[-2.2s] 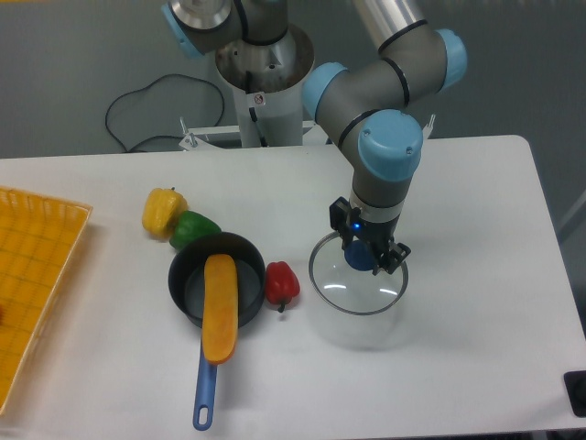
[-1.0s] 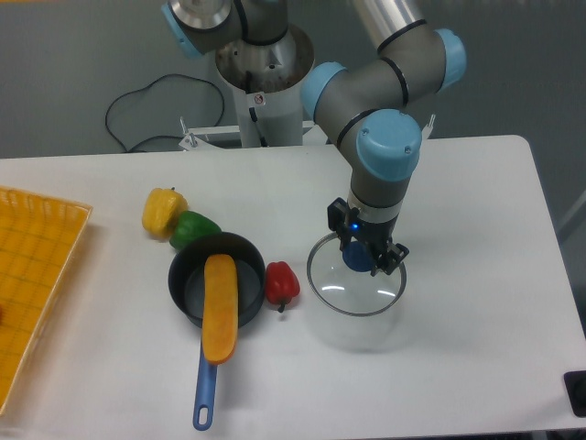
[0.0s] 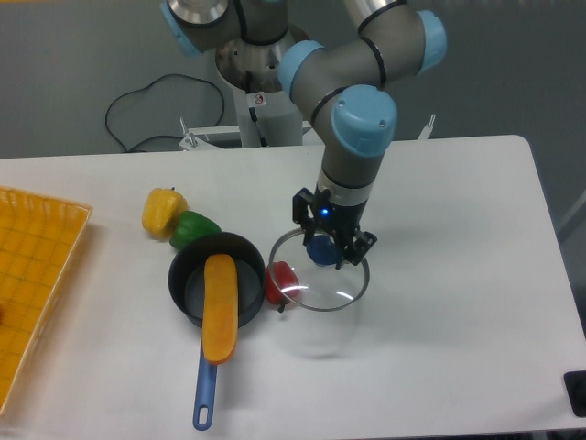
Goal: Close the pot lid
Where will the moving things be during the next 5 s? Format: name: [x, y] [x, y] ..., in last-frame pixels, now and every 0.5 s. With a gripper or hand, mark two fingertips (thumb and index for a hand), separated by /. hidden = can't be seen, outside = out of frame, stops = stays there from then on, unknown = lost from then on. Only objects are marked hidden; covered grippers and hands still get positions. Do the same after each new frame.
glass lid with blue knob: [319, 269] [279, 267] [251, 262] [237, 261] [236, 262] [234, 265] [233, 269] [229, 274] [226, 277] [224, 277] [219, 276]
gripper: [339, 263]/[311, 243] [298, 262]/[269, 243] [265, 253]/[235, 235] [248, 251]/[219, 233] [254, 252]/[225, 235] [249, 255]/[220, 240] [249, 260]/[220, 244] [245, 265]/[216, 250] [240, 268]/[212, 253] [240, 267]/[212, 253] [234, 267]/[207, 252]

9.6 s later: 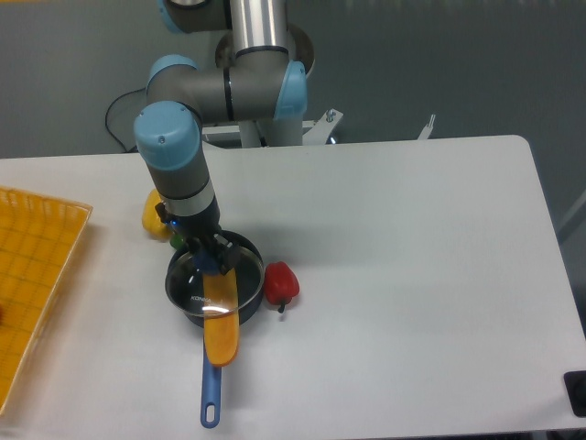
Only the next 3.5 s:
human hand: outside outside outside outside outside [214, 357]/[237, 337] [207, 315]/[225, 289] [199, 273]/[213, 241]
gripper: [226, 270]/[197, 250] [232, 271]/[195, 246] [236, 273]/[198, 249] [297, 253]/[259, 226] [383, 223]/[346, 191] [430, 201]/[397, 167] [480, 163]/[451, 129] [507, 149]/[479, 114]

